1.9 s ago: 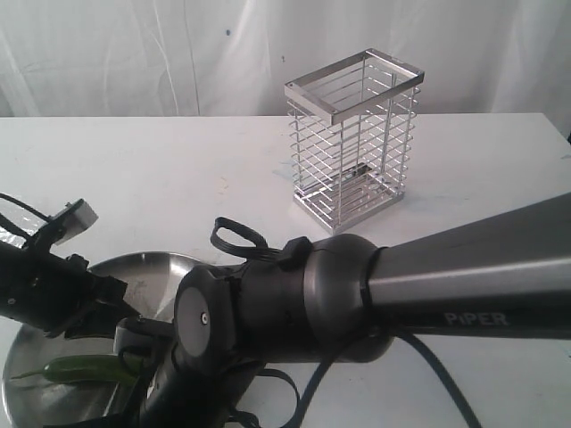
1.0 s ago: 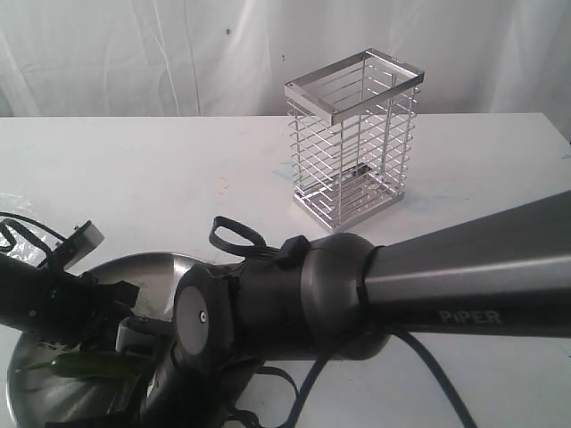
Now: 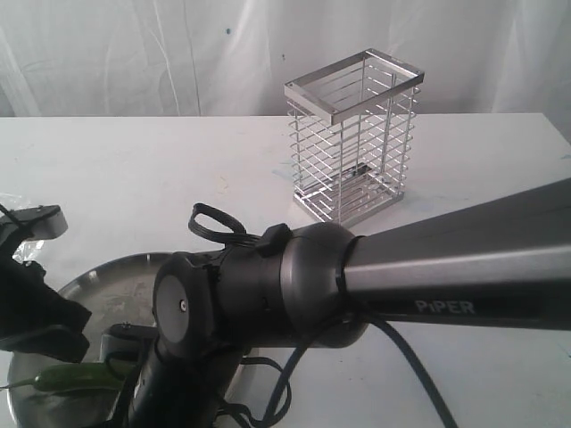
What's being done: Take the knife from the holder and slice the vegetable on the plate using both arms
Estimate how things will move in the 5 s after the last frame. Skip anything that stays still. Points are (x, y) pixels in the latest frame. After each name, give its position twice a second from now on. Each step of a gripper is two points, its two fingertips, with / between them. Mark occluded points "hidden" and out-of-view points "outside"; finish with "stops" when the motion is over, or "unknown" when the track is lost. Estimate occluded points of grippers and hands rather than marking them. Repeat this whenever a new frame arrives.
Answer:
green cucumber: (84, 377) (81, 380) (78, 383) (76, 385) (75, 386) (74, 387) (72, 395) (69, 408) (65, 407) (61, 400) (62, 399)
left gripper: (89, 343)/(80, 360) (100, 332)/(90, 348) (110, 320)/(99, 335) (120, 313)/(108, 327) (124, 324)/(112, 338) (129, 336)/(117, 348) (132, 346)/(120, 357) (132, 350)/(121, 362) (130, 335)/(121, 348) (128, 303)/(121, 317) (134, 285)/(126, 298)

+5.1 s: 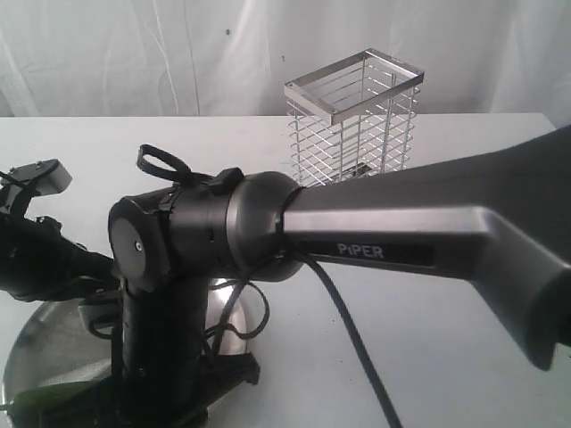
black-handled knife: hidden hidden hidden hidden hidden hidden hidden hidden hidden (100, 362) (159, 347)
green cucumber: (62, 399) (62, 399) (62, 399) (62, 399) (54, 397) (46, 396) (37, 394) (24, 386) (20, 382) (30, 384) (35, 384)
round steel plate: (128, 358) (128, 358) (128, 358) (128, 358) (122, 358) (117, 357) (112, 357) (105, 356) stops
left gripper: (136, 282)/(128, 294) (136, 282)/(128, 294) (136, 282)/(128, 294) (137, 284)/(128, 296) (138, 289)/(130, 301) (139, 295)/(131, 307) (141, 301)/(132, 312) (139, 299)/(130, 310) (119, 275)/(110, 289) (70, 219)/(62, 239) outside

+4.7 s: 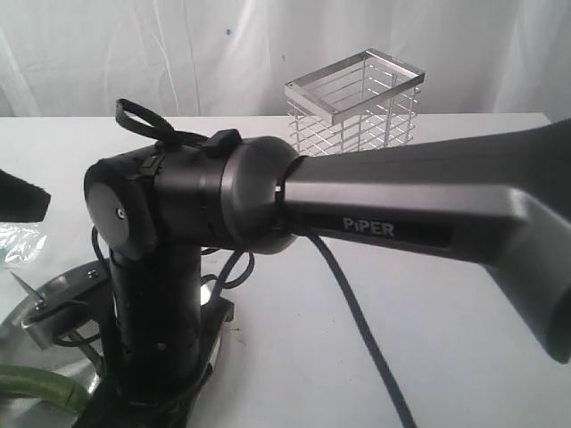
black-handled knife: (100, 362) (198, 338) (214, 316) (200, 309) (205, 301) (211, 290) (217, 278) (213, 298) (178, 334) (145, 348) (146, 366)
green cucumber: (34, 384) (35, 384) (35, 385) (36, 387) (46, 381) (60, 369) (75, 357) (84, 363) stops
left gripper: (50, 196)/(43, 219) outside (40, 366)/(13, 389) (47, 374)/(24, 396) (61, 376)/(39, 390) (75, 372)/(53, 372) (90, 368)/(67, 353) (90, 337)/(73, 333) (84, 281)/(70, 295) (99, 267)/(86, 281) (120, 271)/(108, 286)
right gripper: outside (290, 398)/(306, 382) (266, 397)/(284, 381) (252, 396)/(271, 379) (250, 389)/(270, 373) (246, 378)/(268, 364) (242, 366)/(265, 355) (236, 388)/(259, 378) (200, 424)/(223, 418) (166, 426)/(187, 424) outside

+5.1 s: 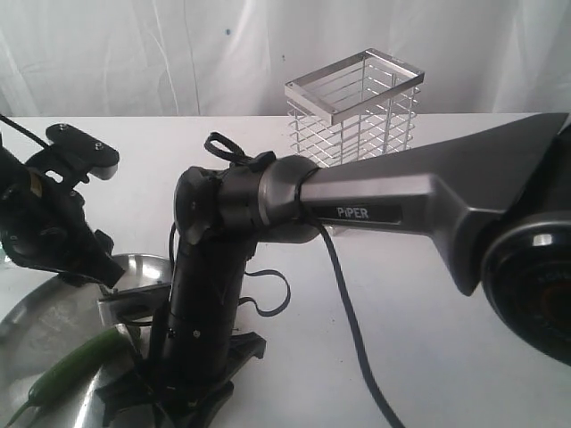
black-handled knife: (146, 370) (147, 371) (147, 372) (150, 367) (161, 353) (174, 338) (184, 326) (188, 318) (160, 303) (143, 292) (171, 314)
left gripper: (124, 272)/(112, 287) (133, 273)/(122, 288) (141, 274)/(129, 290) (163, 259)/(152, 275) (179, 259)/(170, 273) (193, 248)/(184, 264) (200, 233)/(190, 253) (201, 222)/(190, 245) (192, 219)/(177, 245) (156, 214)/(132, 245) (118, 192)/(88, 231)
right gripper: outside outside outside outside (194, 426)/(219, 425) (205, 423)/(229, 417) (216, 412)/(239, 403) (220, 399)/(243, 389) (195, 363)/(220, 351) (177, 324)/(203, 310) (196, 350)/(218, 337)

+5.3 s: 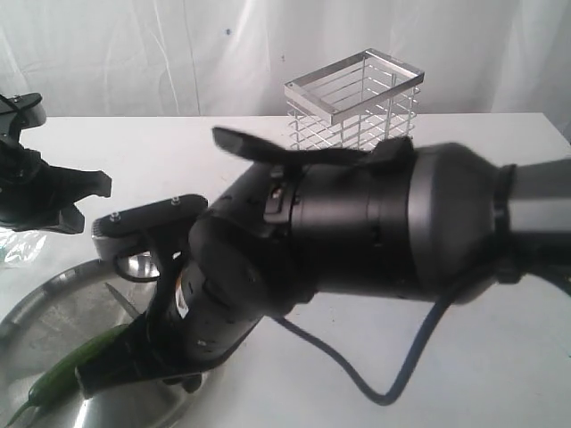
black-handled knife: (153, 337) (156, 348) (157, 365) (168, 378) (162, 373) (160, 377) (158, 381) (157, 382) (153, 385) (150, 393) (153, 397)
green cucumber: (83, 361) (83, 362) (85, 364) (87, 366) (85, 362) (84, 362) (82, 363) (80, 363) (73, 370) (67, 375) (72, 370)
left gripper: (111, 185)/(82, 226) (111, 188)/(82, 228) (110, 190)/(82, 229) (110, 194)/(82, 234) (112, 193)/(84, 235) (116, 211)/(92, 256) (120, 228)/(100, 277) (132, 245)/(112, 291) (136, 267)/(117, 310) (130, 272)/(111, 312) (130, 265)/(110, 300)
right gripper: (174, 383)/(194, 373) (176, 403)/(197, 393) (171, 423)/(192, 414) outside outside outside outside outside outside outside outside

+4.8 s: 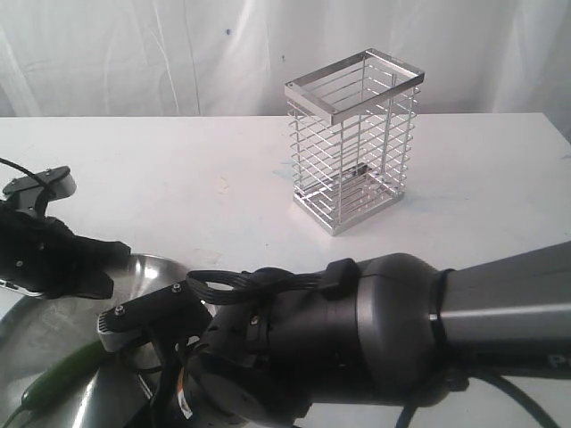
black-handled knife: (153, 397) (153, 398) (171, 406) hidden hidden hidden hidden hidden hidden hidden hidden
green cucumber: (72, 370) (71, 371) (88, 377) (80, 384) (64, 393) (61, 399) (57, 405) (56, 405) (55, 394) stops
round steel plate: (101, 355) (99, 355) (116, 357) (116, 359) (116, 359) (114, 359) (113, 359) (110, 359) (104, 359) stops
left gripper: (130, 255)/(112, 292) (129, 281)/(107, 312) (128, 277)/(115, 315) (125, 287)/(120, 327) (123, 294)/(116, 338) (123, 290)/(114, 332) (123, 287)/(112, 326) (123, 285)/(111, 322) (121, 281)/(109, 317) (113, 210)/(93, 250) (83, 238)/(69, 295)

